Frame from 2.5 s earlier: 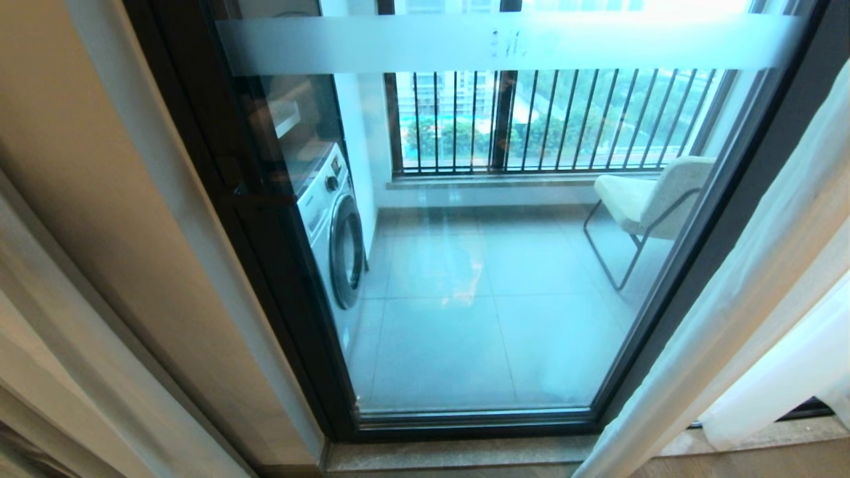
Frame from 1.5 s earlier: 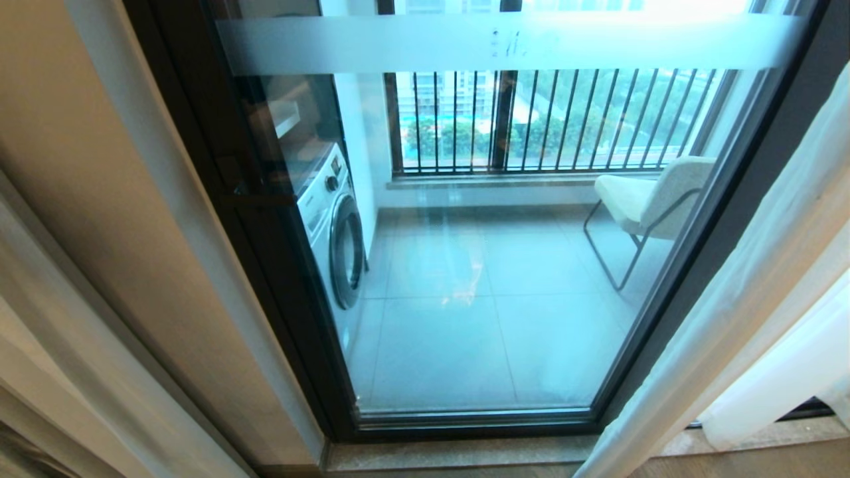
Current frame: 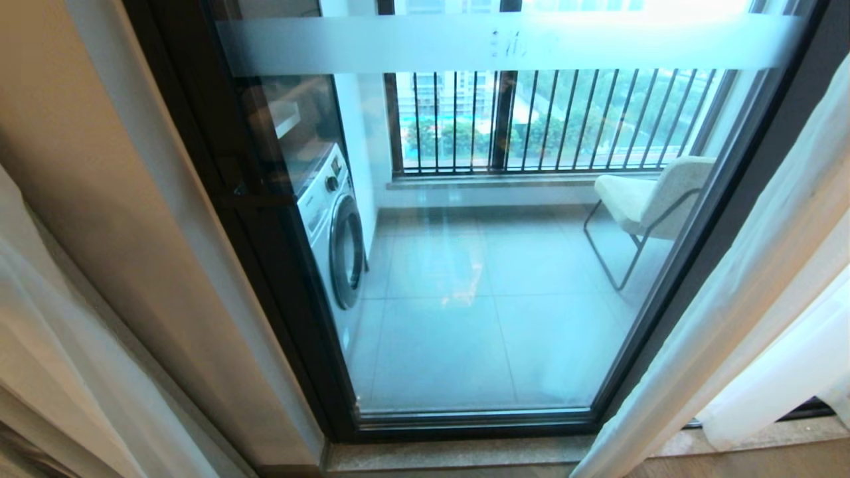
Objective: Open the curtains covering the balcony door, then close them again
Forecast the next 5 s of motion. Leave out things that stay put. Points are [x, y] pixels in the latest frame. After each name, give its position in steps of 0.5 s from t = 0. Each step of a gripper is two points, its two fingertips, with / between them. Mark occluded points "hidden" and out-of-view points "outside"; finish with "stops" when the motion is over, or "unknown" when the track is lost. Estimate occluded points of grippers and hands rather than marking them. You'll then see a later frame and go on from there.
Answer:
white sheer curtain: [80, 362] [82, 359] [92, 341] [97, 328] [100, 320] [103, 311] [104, 308] stops
left gripper: outside outside [19, 100]/[9, 89] [27, 99]/[17, 89] [40, 99]/[31, 88] [54, 98]/[44, 88] [57, 94]/[48, 83] [60, 89]/[51, 78] [61, 83]/[52, 72] stops

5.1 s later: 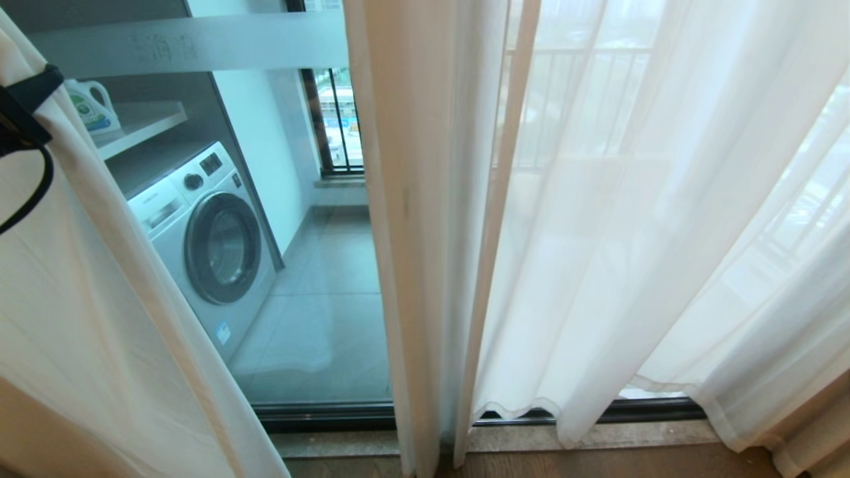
white sheer curtain: [102, 301] [104, 302] [104, 305] [102, 308] [96, 311] [101, 311] [101, 312] [103, 307] [111, 299] [119, 292] [125, 285]
left gripper: [62, 77]/[53, 66] [62, 78]/[53, 68] [62, 78]/[53, 68] [61, 76]/[52, 66] [61, 77]/[52, 66] [65, 79]/[55, 69] [57, 76]/[48, 64] [66, 62]/[57, 50] [93, 68]/[84, 56] [123, 62]/[114, 48] [130, 34]/[119, 22]

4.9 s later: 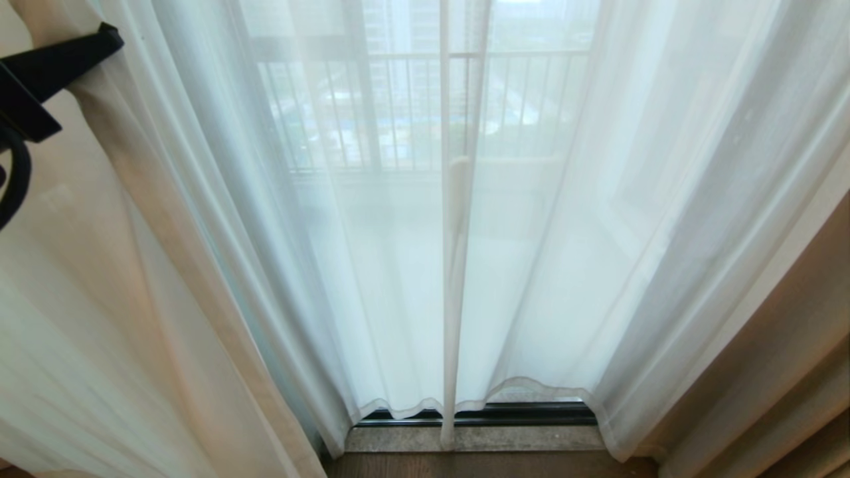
white sheer curtain: [124, 287] [139, 274] [179, 259] [222, 245] [264, 232] [288, 232] [267, 242] [211, 258] [162, 272] [138, 282] [123, 295]
left gripper: [122, 40]/[112, 25] [185, 1]/[175, 0] [348, 0]/[339, 0] [471, 55]/[465, 46] [585, 103]/[582, 88] [609, 112]/[608, 97] [533, 130]/[530, 116] [398, 152]/[393, 138] [296, 165]/[289, 150] [243, 180]/[236, 166] [192, 193]/[183, 179]

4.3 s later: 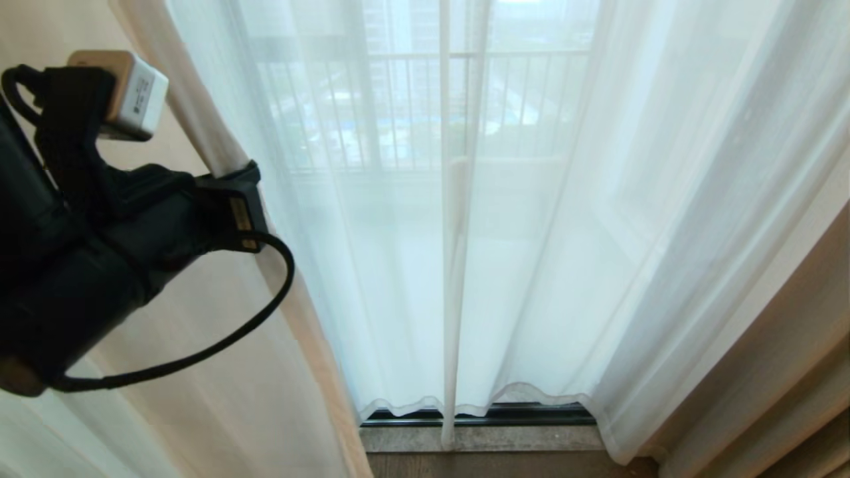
white sheer curtain: [143, 278] [128, 290] [113, 303] [100, 315] [97, 325] [98, 326] [102, 322] [105, 317] [106, 314] [103, 317] [101, 323]
left gripper: [260, 175]/[254, 162] [209, 189]/[201, 175] [158, 202]/[147, 188] [122, 214]/[110, 200] [146, 222]/[137, 209] outside outside outside outside outside outside

